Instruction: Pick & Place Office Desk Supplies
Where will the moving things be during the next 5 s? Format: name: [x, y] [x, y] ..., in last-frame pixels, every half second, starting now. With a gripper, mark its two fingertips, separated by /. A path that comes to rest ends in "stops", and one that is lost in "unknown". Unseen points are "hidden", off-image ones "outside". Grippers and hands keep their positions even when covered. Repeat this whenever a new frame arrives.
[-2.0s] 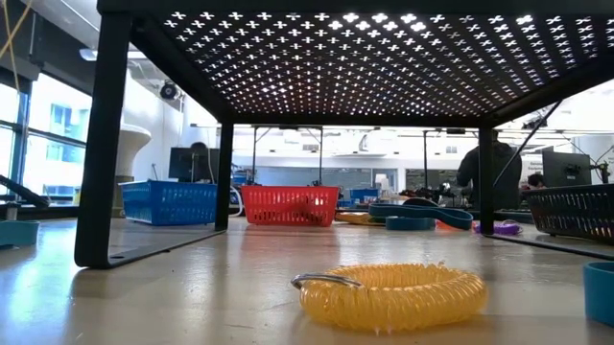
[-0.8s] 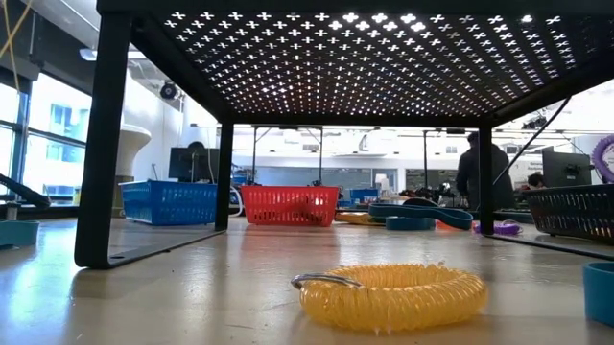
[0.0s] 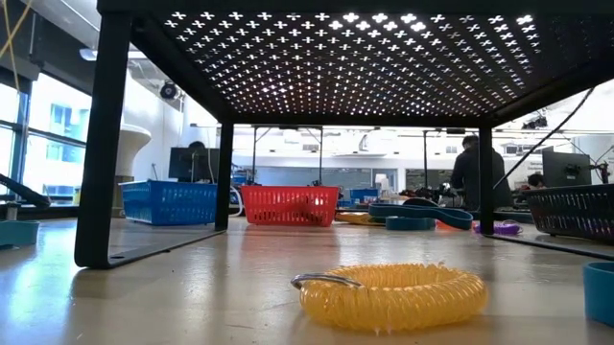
long teal band: [420, 215] [420, 215] [420, 215] [420, 215] [420, 215] [421, 204] [422, 193] hidden hidden hidden hidden
right gripper: [547, 86]/[566, 84] [460, 107]/[478, 107] [421, 172]/[432, 176] [411, 207]/[424, 213] [411, 212]/[418, 213] [404, 195]/[412, 196] [398, 179]/[405, 180] [356, 97]/[363, 97] [348, 32]/[355, 32] [348, 20]/[355, 20] [344, 19]/[351, 19]

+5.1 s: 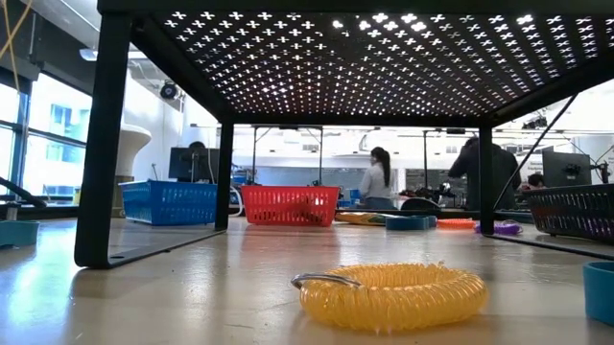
long teal band: hidden hidden hidden hidden [190, 100] [163, 153] [165, 181] [173, 198] [178, 197] stops
left gripper: outside outside outside outside [188, 64]/[194, 62] [174, 121]/[181, 117] [171, 163]/[177, 159] [166, 196]/[173, 196] [161, 211]/[168, 211] [159, 211]/[168, 211] [154, 202]/[170, 202]

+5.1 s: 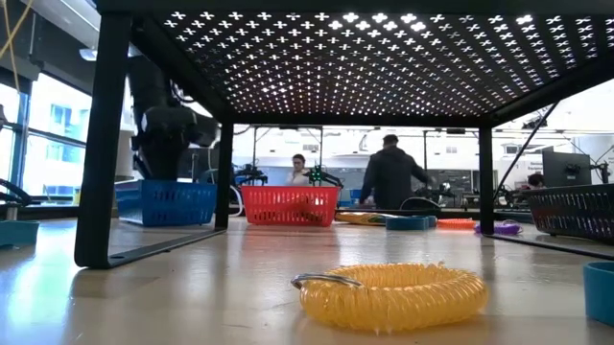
long teal band: [178, 196] [178, 195] [178, 195] [178, 195] [178, 195] [178, 195] [178, 194] [175, 183] [168, 182] [162, 194] [163, 200]
left gripper: [153, 201]/[171, 201] [152, 185]/[162, 183] [191, 149]/[199, 144] [205, 173]/[216, 167] [204, 179]/[214, 174] [202, 184]/[211, 179] [198, 187]/[206, 184] [183, 177]/[189, 175] [160, 179]/[166, 177] [148, 193]/[155, 192] [144, 189]/[158, 186]

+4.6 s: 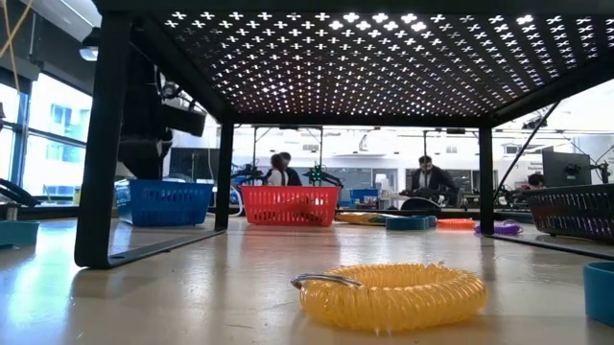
left gripper: [148, 196]/[155, 196] [142, 187]/[158, 182] [153, 164]/[160, 152] [66, 128]/[100, 121] outside outside outside outside outside outside outside

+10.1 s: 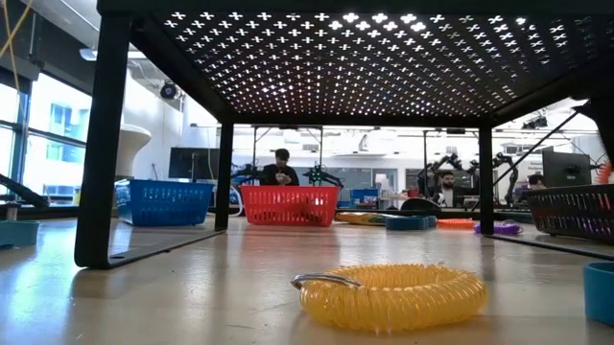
orange coil wristband: [455, 223] [455, 223] [455, 223] [455, 223] [455, 223] [455, 223] [455, 223] [455, 223] [452, 220] [499, 135] [582, 164]
right gripper: [609, 167]/[612, 167] [606, 172]/[612, 172] [551, 153]/[562, 155] [496, 134]/[512, 137] [445, 154]/[463, 159] [439, 204]/[458, 208] [451, 220]/[470, 220] [453, 222]/[470, 221] [460, 220]/[466, 220] [508, 132]/[516, 134] [599, 163]/[607, 163]

